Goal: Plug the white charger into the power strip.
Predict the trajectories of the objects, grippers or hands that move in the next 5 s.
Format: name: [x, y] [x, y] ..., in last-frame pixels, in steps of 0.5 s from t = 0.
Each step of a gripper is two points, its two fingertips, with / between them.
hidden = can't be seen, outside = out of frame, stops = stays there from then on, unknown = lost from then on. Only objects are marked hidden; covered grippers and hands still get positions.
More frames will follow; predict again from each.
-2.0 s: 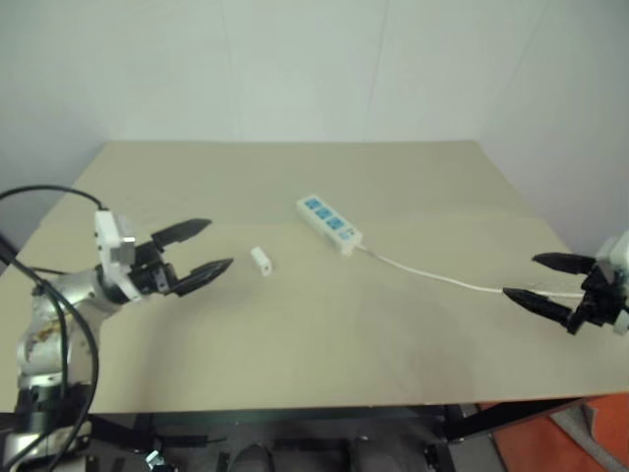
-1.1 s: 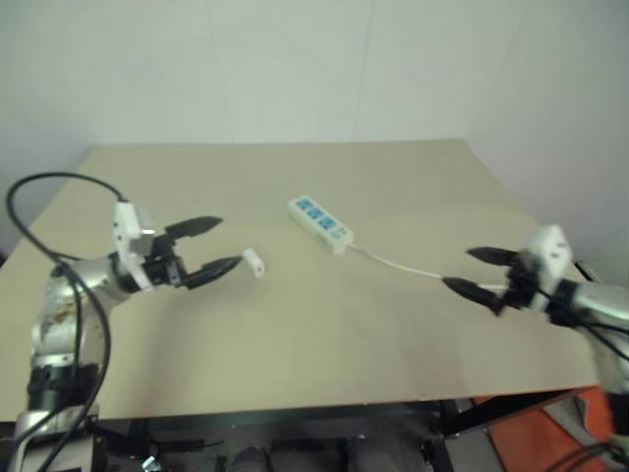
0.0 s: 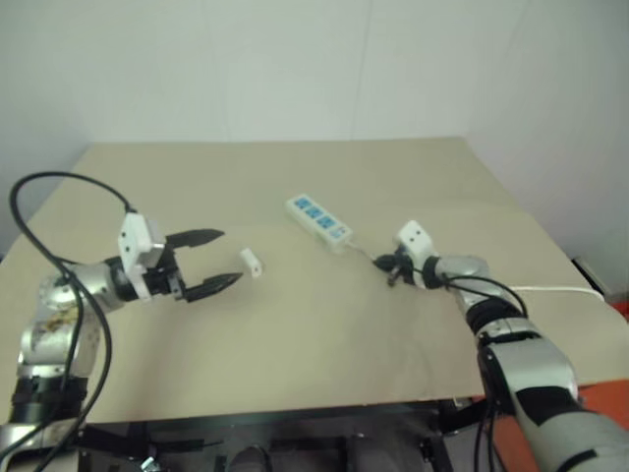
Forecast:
white power strip with blue sockets: [319, 223] [340, 253] [343, 255] [341, 255] [339, 255] [340, 260] [352, 287] [364, 314] [329, 330] [302, 340] [297, 341]
left gripper: [225, 233]/[243, 273] [232, 234]/[247, 274] [242, 232]/[255, 271] [240, 234]/[255, 273] [239, 237]/[254, 275] [239, 233]/[255, 272] [245, 211]/[260, 253] [251, 188]/[265, 233] [277, 211]/[262, 248] [292, 239]/[256, 262] [284, 250]/[247, 268]
right gripper: [375, 259]/[372, 263] [395, 300]/[391, 304] [399, 264]/[368, 280] [386, 265]/[356, 280] [373, 266]/[344, 279] [369, 270]/[342, 284] [388, 288]/[367, 311] [406, 306]/[392, 339] [372, 312]/[366, 350] [343, 317]/[340, 356] [339, 319]/[336, 358]

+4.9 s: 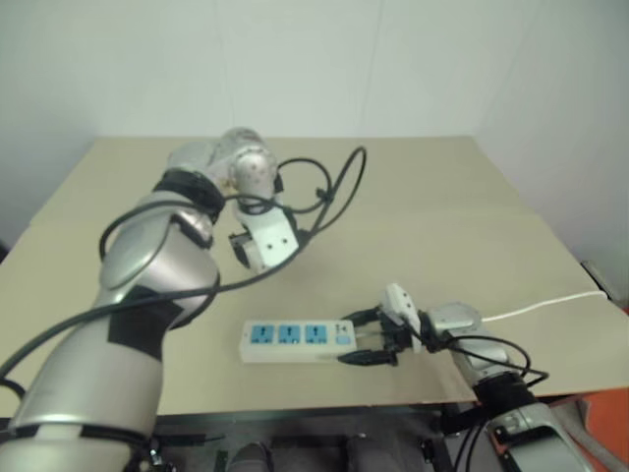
white power strip with blue sockets: [298, 341] [295, 341] [290, 339] [290, 339] [290, 339] [290, 338] [291, 331] [291, 325] stops
white charger: hidden hidden hidden hidden hidden hidden hidden [298, 212] [301, 248] [304, 284] [299, 295]
left gripper: [285, 250]/[249, 269] [278, 251]/[240, 265] [275, 258]/[238, 272] [273, 259]/[240, 274] [266, 262]/[246, 274] [269, 254]/[259, 265] [285, 215]/[283, 230] [302, 194]/[305, 212] [304, 231]/[307, 248] [307, 267]/[310, 283] [304, 280]/[306, 294]
right gripper: [340, 319]/[337, 358] [337, 320]/[333, 359] [333, 320]/[327, 360] [333, 320]/[326, 360] [333, 320]/[326, 360] [333, 318]/[327, 358] [331, 309]/[327, 349] [329, 302]/[328, 342] [327, 301]/[326, 340] stops

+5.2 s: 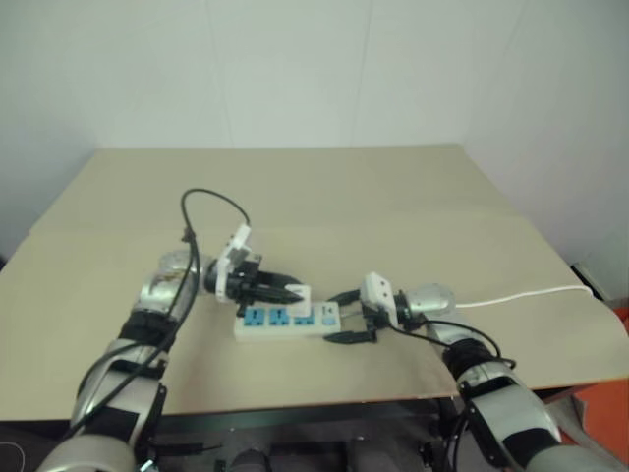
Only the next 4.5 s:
white charger: [298, 300] [303, 307] [306, 311] [305, 313] [304, 316] [304, 317] [305, 316] [310, 315] [313, 320] [313, 320]
left gripper: [303, 285]/[305, 299] [307, 291]/[309, 305] [310, 294]/[313, 309] [311, 299]/[313, 315] [308, 301]/[311, 318] [309, 302]/[313, 320] [290, 295]/[291, 334] [239, 262]/[243, 299] [204, 275]/[210, 312] [211, 278]/[218, 314]
right gripper: [325, 300]/[323, 337] [325, 300]/[323, 337] [325, 300]/[323, 337] [325, 301]/[322, 338] [326, 302]/[322, 339] [327, 303]/[323, 340] [328, 303]/[324, 340] [351, 299]/[348, 339] [418, 288]/[420, 333] [439, 300]/[439, 346]

